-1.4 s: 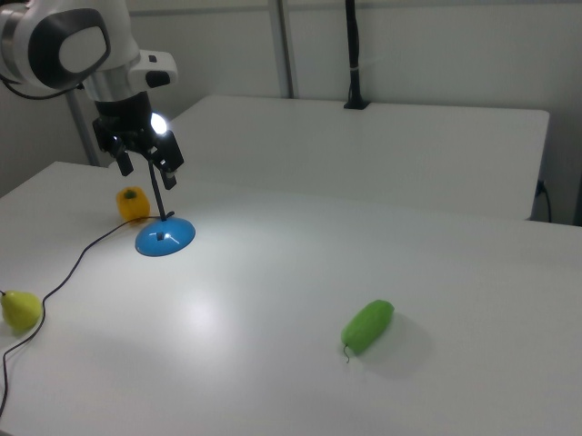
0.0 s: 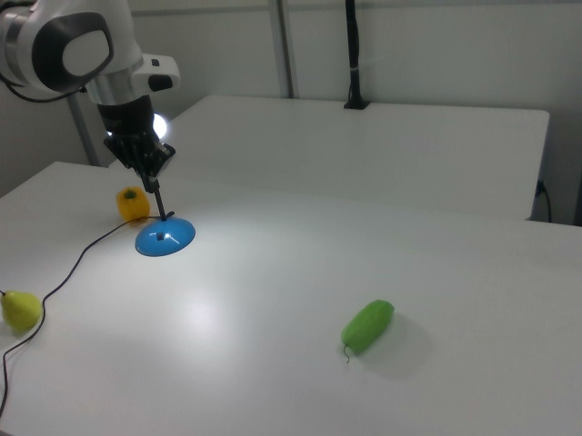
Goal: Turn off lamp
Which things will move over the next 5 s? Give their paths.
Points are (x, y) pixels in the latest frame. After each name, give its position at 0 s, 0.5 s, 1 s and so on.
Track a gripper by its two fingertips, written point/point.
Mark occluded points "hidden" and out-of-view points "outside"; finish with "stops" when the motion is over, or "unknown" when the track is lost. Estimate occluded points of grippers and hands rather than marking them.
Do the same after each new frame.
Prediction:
gripper: (155, 190)/(154, 190) (152, 198)/(152, 198) (147, 219)/(147, 219) (153, 225)/(152, 225) (162, 227)/(161, 227) (159, 229)/(159, 229) (162, 227)/(161, 227) (161, 231)/(160, 231) stops

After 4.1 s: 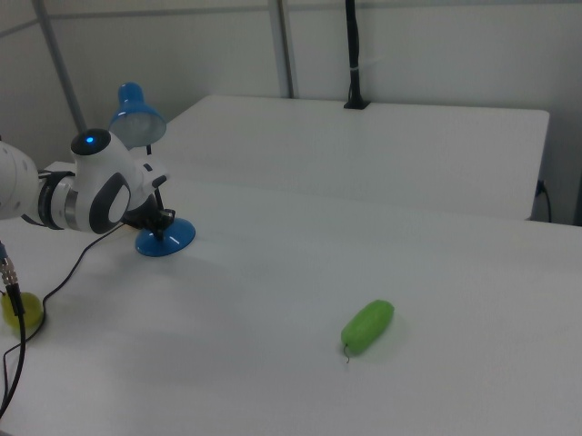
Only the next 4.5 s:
gripper: (161, 234)/(160, 234) (161, 234)/(161, 234) (162, 235)/(161, 235) (167, 243)/(167, 243) (165, 257)/(165, 257) (151, 267)/(148, 267) (136, 259)/(108, 256) (132, 231)/(95, 221) (145, 203)/(109, 188) (168, 189)/(131, 174)

